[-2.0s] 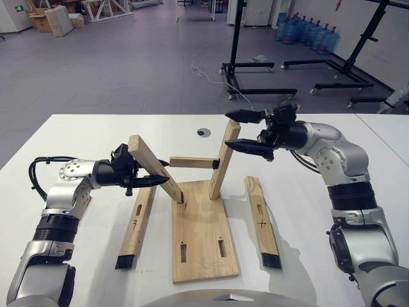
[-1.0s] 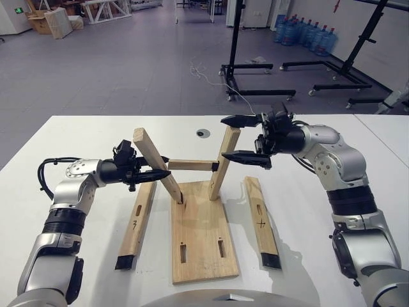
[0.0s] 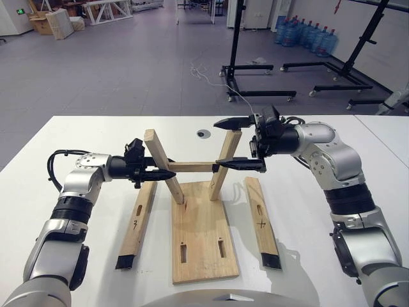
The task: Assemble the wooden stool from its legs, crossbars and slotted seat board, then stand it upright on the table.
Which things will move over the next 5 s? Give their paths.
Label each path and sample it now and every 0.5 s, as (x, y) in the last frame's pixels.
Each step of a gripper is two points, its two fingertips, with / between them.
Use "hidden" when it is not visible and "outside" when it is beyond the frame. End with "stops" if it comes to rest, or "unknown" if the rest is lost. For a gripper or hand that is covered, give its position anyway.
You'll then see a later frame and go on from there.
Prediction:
slotted wooden seat board: (202, 228) (204, 227) (205, 227) (206, 228) (204, 228) (196, 228) (191, 228) (197, 228) stops
wooden leg: (166, 169) (169, 169) (173, 169) (176, 169) (175, 168) (168, 168) (164, 168) (169, 169) stops
wooden leg marked 2: (224, 166) (226, 166) (229, 167) (233, 168) (233, 168) (226, 168) (220, 168) (227, 168) stops
short wooden crossbar: (194, 167) (197, 167) (201, 168) (204, 170) (203, 171) (196, 171) (191, 170) (197, 171) stops
left gripper: (176, 162)/(176, 174) (179, 162)/(179, 174) (183, 163)/(182, 175) (187, 164)/(186, 177) (185, 164)/(184, 177) (179, 164)/(178, 177) (175, 164)/(174, 177) (180, 166)/(179, 179) (175, 167)/(176, 183) (154, 169)/(157, 189) (80, 202)/(99, 211)
right gripper: (213, 125)/(215, 162) (202, 91)/(187, 134) (202, 93)/(183, 134) (204, 104)/(187, 141) (231, 123)/(225, 148) (238, 137)/(238, 155) (231, 139)/(231, 160) (238, 141)/(236, 164) (259, 133)/(252, 153) (264, 129)/(255, 149) (294, 126)/(273, 132)

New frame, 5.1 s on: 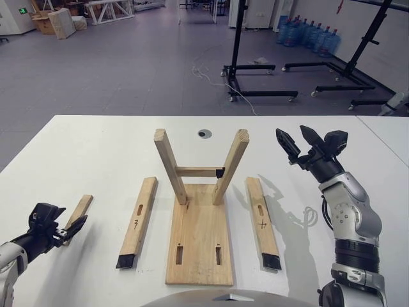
short wooden crossbar: (73, 221) (73, 221) (100, 198) (157, 146) (189, 151) (198, 155) (198, 154) (232, 174) (271, 194) (279, 193) (280, 194)
left gripper: (66, 209)/(88, 215) (69, 218)/(84, 221) (95, 196)/(106, 199) (150, 146)/(161, 155) (183, 149)/(193, 160) (192, 151)/(201, 163) (188, 149)/(198, 163) (164, 151)/(180, 164) (134, 152)/(154, 161) (123, 151)/(144, 157) (129, 156)/(150, 163)
right gripper: (300, 125)/(277, 129) (293, 126)/(270, 130) (299, 118)/(278, 119) (255, 138)/(243, 135) (213, 139)/(206, 138) (199, 135)/(193, 135) (201, 132)/(196, 132) (234, 154)/(228, 154) (272, 177)/(266, 176) (281, 177)/(275, 176) (282, 179)/(276, 178)

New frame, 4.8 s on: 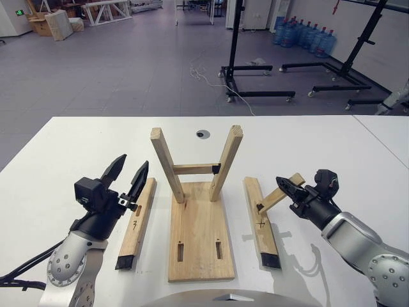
short wooden crossbar: (280, 194) (280, 194) (279, 195) (281, 196) (277, 189) (284, 193) (283, 190) (283, 187) (281, 183) stops
wooden leg marked 4: (262, 221) (262, 219) (262, 219) (263, 219) (266, 215) (278, 217) (277, 211) (277, 210) (275, 205) stops
left gripper: (127, 154)/(148, 161) (132, 159)/(153, 166) (134, 161)/(155, 169) (137, 162)/(158, 170) (142, 161)/(162, 169) (141, 164)/(160, 173) (138, 163)/(158, 172) (140, 165)/(159, 173) (128, 157)/(148, 166) (123, 157)/(143, 165) (126, 163)/(146, 171)
right gripper: (282, 178)/(276, 177) (282, 179)/(276, 178) (281, 179)/(275, 178) (283, 180)/(277, 180) (278, 173)/(272, 174) (284, 177)/(277, 177) (282, 177)/(275, 178) (278, 193)/(268, 193) (284, 144)/(273, 145) (286, 112)/(275, 115) (294, 144)/(279, 148)

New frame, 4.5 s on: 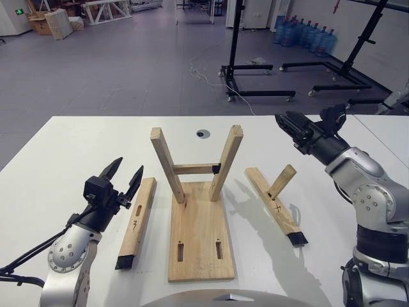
short wooden crossbar: (281, 183) (279, 183) (276, 184) (277, 184) (277, 183) (328, 96) (287, 111) (220, 157) (207, 171) (194, 185) (180, 200)
wooden leg marked 4: (275, 205) (275, 205) (274, 205) (273, 205) (272, 204) (292, 107) (244, 126) (179, 180) (163, 190) (147, 200) (130, 210)
left gripper: (123, 157)/(143, 165) (126, 163)/(146, 171) (129, 170)/(150, 178) (132, 174)/(152, 182) (136, 173)/(156, 181) (142, 160)/(158, 169) (164, 156)/(174, 171) (190, 155)/(194, 177) (176, 166)/(180, 187) (163, 176)/(165, 197) (150, 187)/(151, 208)
right gripper: (286, 112)/(275, 115) (294, 144)/(279, 148) (302, 176)/(283, 180) (296, 206)/(277, 213) (288, 211)/(271, 216) (301, 131)/(286, 130) (262, 147)/(252, 154) (208, 191)/(205, 211) (224, 186)/(223, 206) (240, 182)/(242, 201) (256, 177)/(260, 196)

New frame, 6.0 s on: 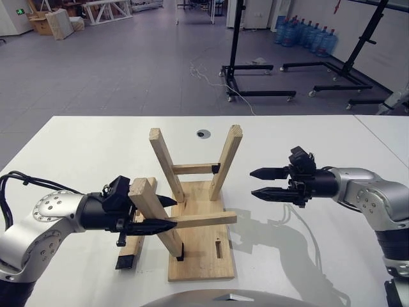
slotted wooden seat board: (199, 228) (202, 216) stops
wooden leg: (169, 168) (175, 159) (178, 155) stops
wooden leg marked 2: (224, 166) (228, 159) (230, 155) stops
short wooden crossbar: (196, 169) (201, 161) (203, 157) stops
short wooden crossbar: (200, 220) (210, 224) stops
wooden leg marked 3: (137, 221) (137, 221) (137, 221) (137, 222) (136, 223) (131, 226) (115, 204) (149, 146) (191, 157) (197, 155) (209, 160)
wooden leg marked 4: (160, 221) (169, 223) (167, 220) stops
left gripper: (178, 203)/(178, 224) (189, 209)/(190, 233) (154, 203)/(159, 227) (119, 190)/(140, 202) (127, 214)/(152, 219) (123, 219)/(143, 221) (107, 199)/(125, 200) (139, 146)/(155, 159) (179, 155)/(187, 172) (178, 151)/(184, 168) (167, 149)/(172, 164)
right gripper: (249, 174)/(251, 193) (244, 169)/(242, 187) (243, 168)/(239, 185) (246, 175)/(240, 192) (243, 182)/(236, 198) (245, 184)/(236, 200) (244, 178)/(235, 193) (242, 136)/(245, 147) (193, 132)/(196, 147) (200, 128)/(203, 139) (212, 132)/(215, 141)

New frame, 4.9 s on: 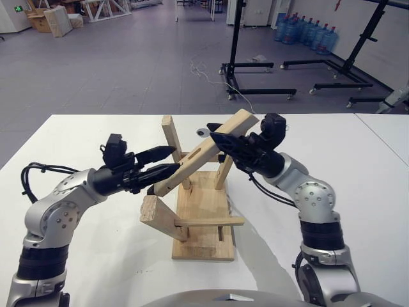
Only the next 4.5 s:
slotted wooden seat board: (203, 213) (202, 213) (196, 210) (192, 203) (189, 197) (189, 196) (185, 200) (170, 213) (180, 197) (184, 191)
wooden leg: (178, 155) (177, 155) (173, 152) (169, 147) (166, 143) (165, 143) (157, 146) (135, 158) (154, 144) (162, 139)
wooden leg marked 2: (230, 155) (230, 155) (224, 154) (219, 148) (214, 144) (213, 143) (206, 144) (187, 152) (202, 143) (209, 140)
short wooden crossbar: (203, 157) (203, 157) (198, 155) (193, 150) (189, 146) (188, 145) (181, 147) (161, 157) (177, 146) (184, 141)
short wooden crossbar: (209, 222) (208, 222) (197, 217) (195, 208) (193, 201) (193, 199) (189, 203) (169, 218) (177, 199) (181, 191)
wooden leg marked 3: (203, 153) (236, 187) (247, 204) (240, 198) (235, 195) (231, 196) (227, 197) (210, 207) (212, 194) (213, 188)
wooden leg marked 4: (167, 220) (166, 220) (155, 214) (154, 204) (154, 198) (154, 196) (150, 203) (126, 226) (138, 199) (144, 188)
left gripper: (176, 148)/(181, 165) (131, 150)/(138, 161) (114, 153)/(122, 161) (123, 157)/(132, 165) (128, 159)/(139, 167) (129, 158)/(141, 166) (132, 157)/(145, 166) (141, 161)/(153, 170) (142, 180)/(157, 194) (143, 187)/(159, 203)
right gripper: (206, 125)/(210, 133) (234, 159)/(238, 172) (242, 178)/(246, 193) (235, 177)/(236, 194) (228, 177)/(229, 196) (224, 178)/(224, 199) (217, 180)/(219, 201) (197, 191)/(199, 213) (201, 176)/(201, 197) (201, 171)/(200, 191)

